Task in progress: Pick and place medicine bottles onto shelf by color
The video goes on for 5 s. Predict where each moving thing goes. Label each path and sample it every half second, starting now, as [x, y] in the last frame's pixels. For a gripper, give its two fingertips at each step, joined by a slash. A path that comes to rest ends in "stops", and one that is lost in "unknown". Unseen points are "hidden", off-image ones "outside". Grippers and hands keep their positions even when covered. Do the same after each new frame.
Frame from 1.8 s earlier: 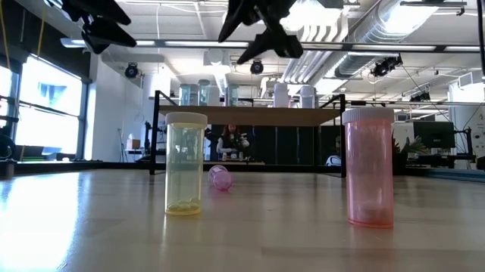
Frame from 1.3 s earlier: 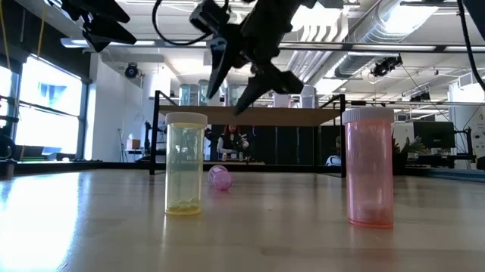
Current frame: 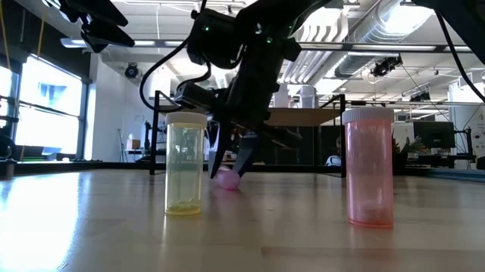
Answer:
purple pill bottle: [227, 178] [226, 156] hidden hidden hidden hidden hidden hidden [177, 11] [186, 4] [186, 5]
robot's left gripper: [134, 44]/[127, 26] [133, 44]/[126, 26] [143, 30]/[136, 8] [159, 2]/outside outside outside outside [163, 19]/[160, 12] [183, 25]/[180, 17] [195, 14]/[192, 6] [196, 14]/[194, 6]
robot's right gripper: [216, 178]/[233, 183] [213, 158]/[224, 162] [187, 54]/[195, 63] outside outside outside outside outside outside outside outside

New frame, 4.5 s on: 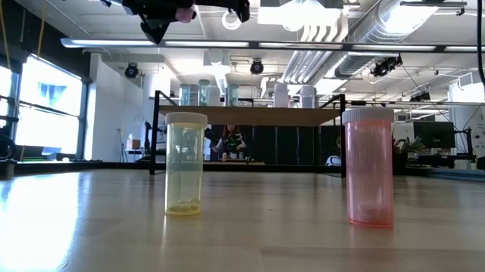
purple pill bottle: [186, 4] [186, 5] [188, 7] [214, 14] [242, 33] [249, 66] [246, 92] [250, 101] [252, 103] [255, 103] [256, 103]
robot's left gripper: [195, 14]/[192, 6] [196, 14]/[194, 6] [199, 14]/outside [198, 29]/[201, 14] [199, 43]/[204, 32] [196, 48]/[203, 39] [193, 52]/[201, 44] [193, 52]/[201, 43] [193, 52]/[201, 43] [193, 53]/[201, 44] [192, 56]/[200, 48]
robot's right gripper: outside outside outside [207, 3]/[211, 11] [239, 26]/[243, 30] [243, 59]/[246, 61] [240, 88]/[245, 90] [244, 98]/[248, 100] [246, 100]/[251, 102] [248, 98]/[255, 101] [253, 77]/[260, 81]

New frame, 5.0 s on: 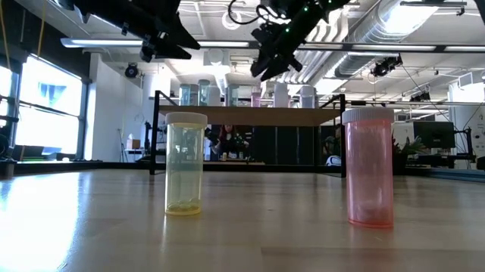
pink pill bottle: [369, 168] [369, 168] [369, 168] [369, 168] [369, 168] [367, 168] [365, 167] [362, 167] [340, 138] [304, 89] [269, 41]
robot's left gripper: [192, 56]/[200, 48] [200, 46]/[202, 31] [183, 29]/[175, 3] [156, 3]/outside outside outside outside [140, 0]/outside [139, 4]/outside [145, 11]/outside [169, 50]/[164, 33]
robot's right gripper: [253, 77]/[260, 81] [252, 45]/[260, 54] [269, 22]/[278, 36] outside outside/[355, 13] [372, 35]/[344, 68] [384, 128]/[353, 136] [375, 142]/[360, 144] [344, 124]/[337, 129] [259, 47]/[262, 55] [258, 22]/[262, 28]

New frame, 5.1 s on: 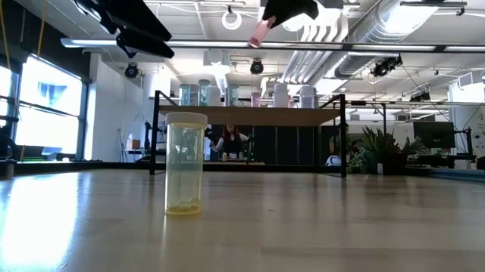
pink pill bottle: [262, 31] [277, 38] [291, 45] [289, 49] [293, 66] [296, 87] [297, 101] stops
robot's left gripper: [173, 54]/[170, 40] [179, 70]/[182, 60] [178, 75]/[184, 67] stops
robot's right gripper: [263, 21]/[267, 26] [288, 34]/[292, 36] [291, 40]/[294, 42] [289, 34]/[292, 36] [290, 58]/[293, 61] [297, 81]/[300, 82] [297, 94]/[299, 95] [299, 95]/[302, 96] stops

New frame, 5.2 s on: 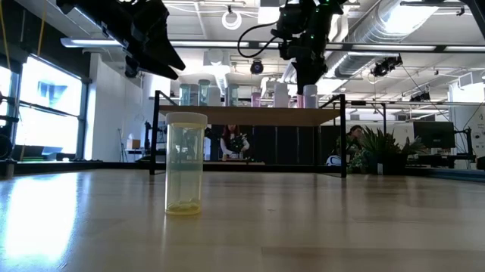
yellow pill bottle: [185, 163] [185, 163] [185, 163] [185, 163] [185, 163] [185, 163] [185, 163] [185, 163] [186, 161] [211, 118] [239, 58]
robot's left gripper: [178, 77]/[184, 69] [178, 77]/[184, 69] [186, 67]/[189, 55] [188, 51]/[180, 32] [190, 37]/[168, 7] [194, 76]/[165, 51] [204, 124]/[175, 109] [209, 144]/[179, 132] [208, 136]/[189, 129] [222, 100]/[212, 87] [250, 41]/[251, 30]
robot's right gripper: [299, 95]/[303, 96] [296, 85]/[300, 86] [291, 69]/[296, 72] [272, 36]/[279, 42] [260, 14]/[268, 23] [259, 11]/[268, 21] [259, 11]/[268, 21] [260, 11]/[268, 21] [260, 12]/[268, 21] [260, 12]/[269, 21] [265, 15]/[273, 23]

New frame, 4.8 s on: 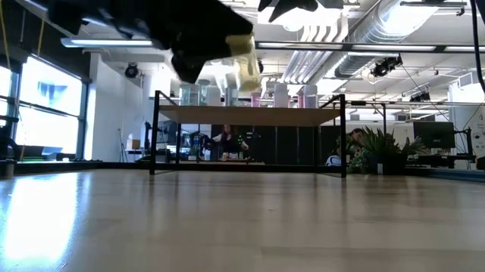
yellow pill bottle: [245, 63] [230, 52] [240, 58] [251, 63] [259, 70] [257, 84] [256, 94] stops
robot's left gripper: [251, 51]/[250, 37] [233, 42]/[235, 34] [221, 26]/[225, 21] [245, 43]/[249, 39] [259, 64]/[264, 61] [256, 74]/[263, 72] [256, 86]/[263, 84] [253, 90]/[260, 88] [256, 90]/[264, 87] [253, 88]/[265, 84] [254, 77]/[266, 71]
robot's right gripper: [261, 13]/[269, 22] [270, 20]/[278, 27] [273, 26]/[281, 32] [280, 31]/[287, 35] [287, 38]/[295, 42] stops

